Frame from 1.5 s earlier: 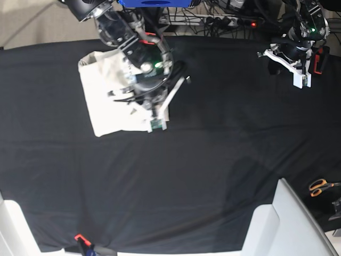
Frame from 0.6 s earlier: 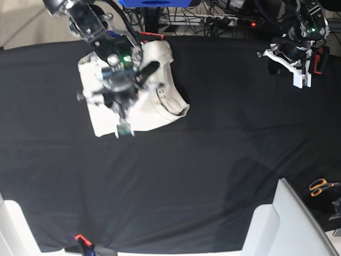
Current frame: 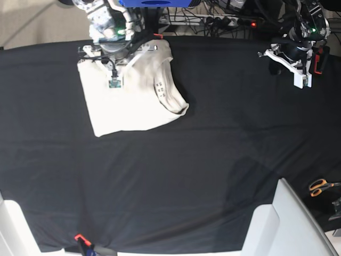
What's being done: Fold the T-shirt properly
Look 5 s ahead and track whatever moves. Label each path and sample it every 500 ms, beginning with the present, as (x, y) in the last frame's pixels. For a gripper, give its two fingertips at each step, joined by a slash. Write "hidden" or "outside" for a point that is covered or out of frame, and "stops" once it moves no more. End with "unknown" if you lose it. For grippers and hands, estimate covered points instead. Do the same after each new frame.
white T-shirt: (130, 89) (128, 88) (125, 88) (124, 88) (124, 88) (121, 89) stops
robot's left gripper: (273, 73)/(272, 73) (273, 74)/(273, 74) (273, 70)/(272, 70) (272, 75)/(272, 75) (274, 74)/(273, 74) (273, 74)/(273, 74) (272, 74)/(272, 74) (234, 80)/(234, 80) (198, 91)/(180, 91) (176, 87)/(159, 86) (169, 92)/(151, 89)
robot's right gripper: (121, 66)/(121, 66) (108, 91)/(108, 91) (74, 80)/(73, 80) (104, 109)/(104, 109) (108, 128)/(108, 128) (85, 129)/(85, 129) (77, 132)/(77, 132) (79, 114)/(78, 114) (74, 100)/(74, 100) stops

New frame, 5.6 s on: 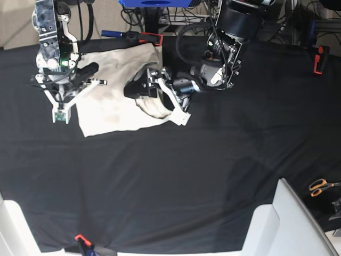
white T-shirt: (120, 90) (123, 90) (138, 94) (160, 100) (158, 115) (148, 125) (147, 124) (144, 123) (141, 121) (142, 124) (142, 128)
robot's left gripper: (147, 97)/(129, 93) (140, 94)/(138, 94) (162, 98)/(159, 98) (183, 118)/(181, 116) (169, 144)/(168, 141) (148, 150)/(148, 146) (148, 149)/(147, 145) (144, 147)/(144, 143) (137, 146)/(137, 142) (146, 149)/(146, 146) (144, 157)/(142, 145)
robot's right gripper: (73, 98)/(73, 98) (73, 98)/(73, 98) (74, 98)/(73, 98) (73, 98)/(73, 98) (68, 92)/(68, 92) (68, 90)/(68, 90) (68, 90)/(68, 90) (68, 90)/(68, 90) (68, 90)/(68, 90) (68, 88)/(68, 88) (68, 87)/(68, 87)

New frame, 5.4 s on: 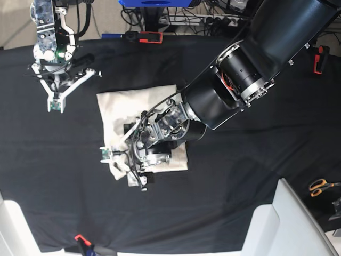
robot's left gripper: (133, 172)/(130, 145) (137, 210)/(131, 186) (168, 151)/(168, 151) (167, 129)/(166, 129) (155, 110)/(155, 110) (164, 100)/(164, 100) (214, 102)/(214, 102) (270, 103)/(269, 103) (266, 101)/(266, 101) (265, 101)/(265, 101) (250, 98)/(250, 98)
robot's right gripper: (68, 87)/(68, 87) (68, 87)/(68, 87) (70, 87)/(69, 87) (80, 98)/(80, 98) (82, 91)/(81, 91) (82, 92)/(81, 92) (85, 105)/(85, 105) (128, 124)/(128, 124) (124, 114)/(124, 115) (122, 115)/(122, 115) (116, 146)/(116, 146)

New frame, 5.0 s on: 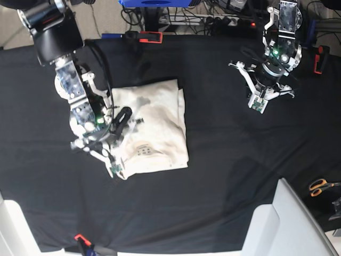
robot's left gripper: (250, 98)/(250, 98) (249, 99)/(249, 99) (240, 97)/(240, 97) (239, 111)/(239, 111) (192, 128)/(192, 128) (198, 160)/(198, 160) (186, 149)/(185, 149) (176, 163)/(176, 163) (175, 186)/(175, 186) (193, 183)/(192, 183) (215, 89)/(215, 89)
robot's right gripper: (116, 146)/(116, 146) (117, 145)/(117, 145) (117, 153)/(117, 153) (110, 156)/(110, 156) (114, 127)/(114, 127) (89, 119)/(89, 119) (88, 118)/(88, 118) (88, 118)/(88, 118) (88, 118)/(88, 118) (87, 118)/(86, 118) (72, 88)/(72, 88)

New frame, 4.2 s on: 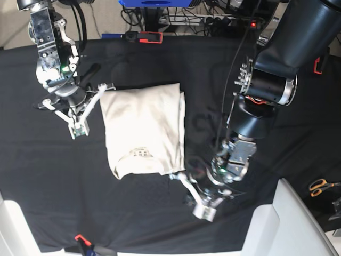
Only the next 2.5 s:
robot's left gripper: (186, 202)/(185, 202) (206, 137)/(206, 137) (221, 67)/(221, 67) outside outside (200, 15)/(200, 15)
robot's right gripper: (88, 118)/(88, 118) (75, 112)/(75, 112) (62, 67)/(62, 68) (67, 6)/(67, 6) outside outside

